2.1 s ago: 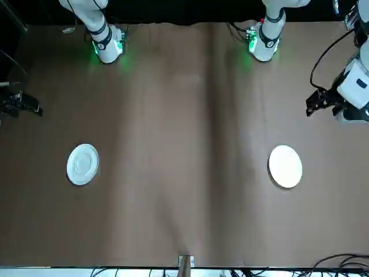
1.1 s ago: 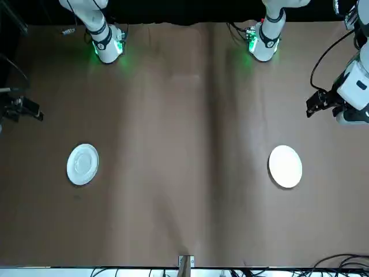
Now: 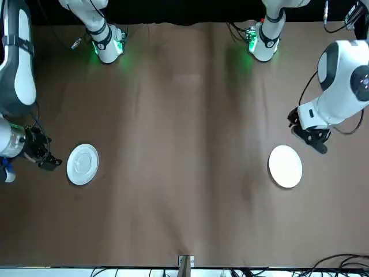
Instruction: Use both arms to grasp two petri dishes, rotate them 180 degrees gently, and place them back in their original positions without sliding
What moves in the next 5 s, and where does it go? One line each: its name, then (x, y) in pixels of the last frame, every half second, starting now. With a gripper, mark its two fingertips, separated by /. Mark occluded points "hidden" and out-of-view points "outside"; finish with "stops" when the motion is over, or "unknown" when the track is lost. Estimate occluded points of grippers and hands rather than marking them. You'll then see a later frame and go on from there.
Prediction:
left gripper: (60, 163)/(50, 142) (64, 178)/(63, 153) (67, 185)/(69, 160) (68, 186)/(72, 162) (71, 187)/(75, 164) (77, 179)/(80, 164) (80, 175)/(82, 167) (81, 176)/(82, 168) (82, 177)/(83, 169) (83, 177)/(84, 170) (83, 177)/(84, 173)
right gripper: (289, 126)/(304, 137) (287, 142)/(307, 164) (284, 151)/(296, 170) (281, 152)/(289, 170) (277, 153)/(284, 168) (279, 156)/(284, 166) (280, 159)/(284, 164) (279, 157)/(283, 162) (279, 156)/(283, 161) stops

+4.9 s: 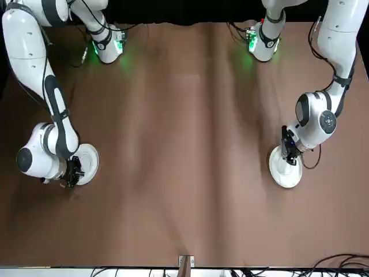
clear petri dish: (83, 163) (81, 165) (75, 166) (69, 168) (64, 169) (60, 165) (56, 159) (51, 156) (51, 159) (55, 163) (61, 167)
clear petri dish: (285, 164) (285, 164) (285, 164) (290, 167) (294, 168) (295, 166) (291, 164) (293, 164) (290, 166) (285, 165) (285, 165)
left gripper: (84, 176)/(85, 172) (81, 179)/(82, 175) (75, 181)/(76, 178) (71, 183)/(73, 180) (68, 183)/(70, 179) (66, 177)/(68, 173) (64, 170)/(65, 165) (62, 160)/(63, 155) (63, 159)/(63, 154) (66, 158)/(64, 152) (67, 161)/(64, 154)
right gripper: (281, 155)/(284, 159) (281, 155)/(284, 159) (281, 155)/(284, 159) (284, 156)/(287, 160) (287, 156)/(290, 160) (285, 156)/(288, 160) (280, 159)/(283, 163) (284, 169)/(288, 173) (285, 173)/(289, 176) (281, 173)/(285, 176) (281, 173)/(285, 177)

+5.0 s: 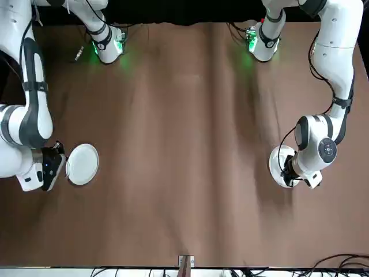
clear petri dish: (61, 167) (67, 166) (73, 166) (78, 165) (82, 164) stops
left gripper: (67, 161)/(64, 154) (71, 160)/(69, 153) (76, 158)/(74, 151) (80, 157)/(78, 150) (83, 156)/(81, 150) (85, 157)/(82, 148) (80, 160)/(80, 145) (70, 164)/(74, 143) (57, 167)/(66, 144) (47, 166)/(62, 148) (38, 159)/(58, 148)
right gripper: (281, 173)/(285, 177) (281, 177)/(288, 181) (282, 182)/(291, 186) (283, 182)/(295, 185) (284, 175)/(302, 173) (288, 164)/(310, 160) (293, 152)/(318, 150) (303, 135)/(329, 134) (322, 102)/(352, 101) (327, 88)/(357, 87) (324, 87)/(353, 86)

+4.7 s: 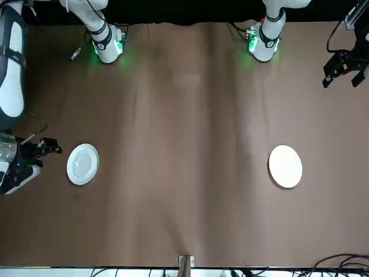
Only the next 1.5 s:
left gripper: (42, 165)/(61, 151) (34, 153)/(55, 145) (25, 141)/(49, 138) (17, 129)/(43, 132)

